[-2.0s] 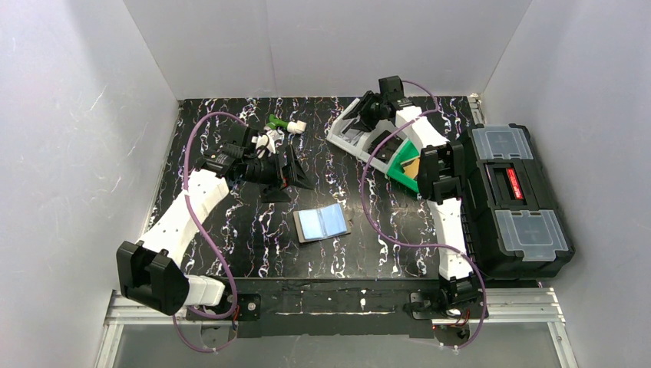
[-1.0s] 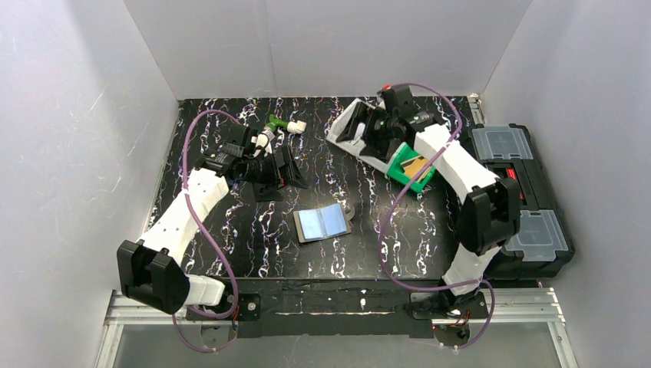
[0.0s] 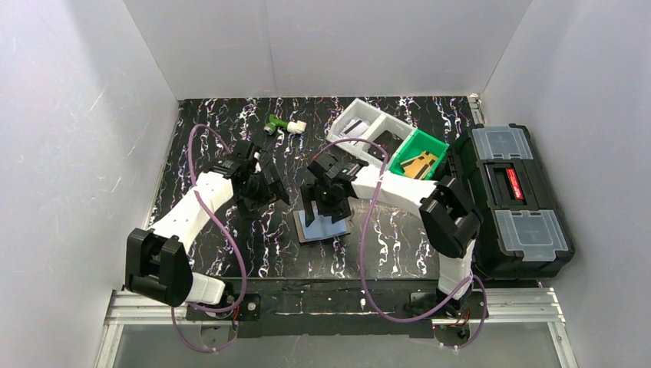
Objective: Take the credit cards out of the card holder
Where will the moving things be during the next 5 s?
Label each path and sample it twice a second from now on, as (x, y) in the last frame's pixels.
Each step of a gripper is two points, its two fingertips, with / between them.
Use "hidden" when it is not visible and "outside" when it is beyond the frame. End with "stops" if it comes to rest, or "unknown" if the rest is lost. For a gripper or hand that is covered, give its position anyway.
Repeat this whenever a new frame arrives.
left gripper: (254, 218)/(289, 203) (253, 219)/(288, 206) (251, 220)/(288, 209) (263, 222)/(292, 212) (287, 222)/(295, 219) (297, 224)/(302, 222) (303, 224)/(308, 222) (305, 224)/(310, 222) (296, 224)/(301, 223) (289, 214)/(295, 214) (278, 221)/(286, 219)
right gripper: (307, 226)/(337, 222) (308, 229)/(331, 224) (309, 231)/(325, 227) (313, 231)/(320, 228) (315, 230)/(320, 227) (315, 230)/(320, 227) (315, 230)/(320, 227) (314, 229)/(320, 226) (312, 218)/(324, 217) (326, 215)/(338, 215) (333, 216)/(346, 215)

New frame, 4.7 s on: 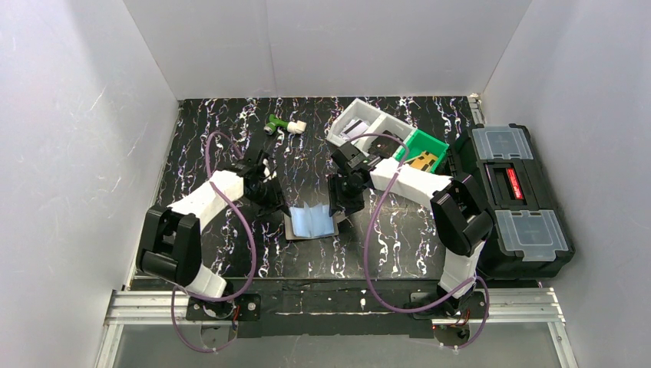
grey card holder with blue sleeves: (311, 223) (311, 223) (311, 223) (312, 222) (314, 221) (321, 220) stops
left gripper: (283, 215)/(291, 215) (275, 224)/(283, 222) (275, 230)/(281, 227) (279, 230)/(285, 227) (283, 226)/(288, 223) (298, 220)/(303, 217) (314, 219)/(319, 217) (320, 221)/(325, 219) (319, 221)/(324, 219) (313, 207)/(321, 205) (302, 193)/(316, 189)
right gripper: (331, 216)/(344, 215) (335, 217)/(347, 216) (338, 217)/(350, 216) (341, 217)/(352, 216) (344, 215)/(351, 215) (343, 214)/(348, 213) (341, 214)/(346, 213) (337, 215)/(342, 214) (330, 216)/(335, 215) (324, 215)/(333, 216) (327, 195)/(342, 200)

